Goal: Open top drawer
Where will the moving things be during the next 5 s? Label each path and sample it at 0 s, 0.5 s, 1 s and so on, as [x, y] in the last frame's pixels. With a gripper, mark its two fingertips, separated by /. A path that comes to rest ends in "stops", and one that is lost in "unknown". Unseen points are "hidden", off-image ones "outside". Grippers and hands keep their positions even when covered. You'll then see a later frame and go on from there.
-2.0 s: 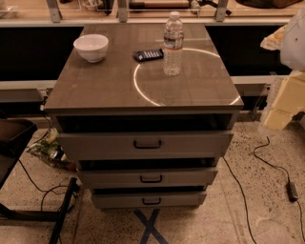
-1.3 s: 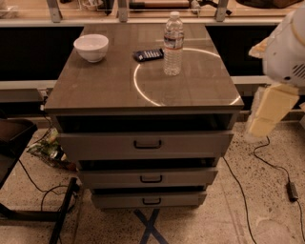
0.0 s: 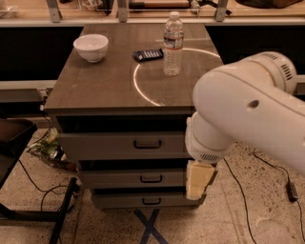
grey drawer with black handle: [145, 141] [145, 141] [145, 141] [145, 141] [145, 141] [145, 141] [145, 142] [145, 148] [145, 150] stops
robot gripper: [189, 120]/[193, 198] [180, 125]/[185, 199] [170, 128]/[173, 198] [158, 133]/[160, 196] [150, 136]/[152, 196] [145, 140]/[146, 193] [144, 149]/[144, 183] [144, 162]/[144, 172] [144, 165]/[143, 173] [146, 165]/[145, 173] [150, 168]/[150, 175]

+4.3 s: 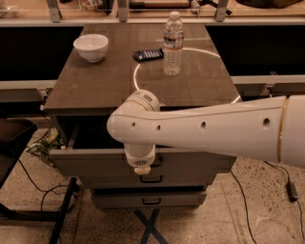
robot gripper: [144, 164]/[143, 172] [149, 167]/[149, 174] [154, 169]/[154, 176] [157, 170]/[157, 178] [168, 160]/[168, 165] [191, 134]/[191, 139] [196, 126]/[196, 132] [191, 129]/[192, 134] [186, 132]/[187, 138] [181, 137]/[181, 142] [175, 141]/[175, 146]

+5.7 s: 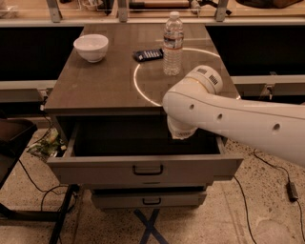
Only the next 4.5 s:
grey drawer with black handle: [145, 153] [145, 153] [145, 157] [145, 162] [145, 168] [145, 172] [145, 177] [145, 178] [145, 182] [145, 184]
robot gripper: [177, 134]/[178, 139] [179, 141]/[179, 145] [179, 151]/[180, 155] [180, 163]/[180, 167] [181, 175]/[181, 180] [186, 185]/[186, 190] [186, 189]/[187, 193] [187, 185]/[188, 197] [187, 175]/[190, 206] [188, 168]/[192, 213]

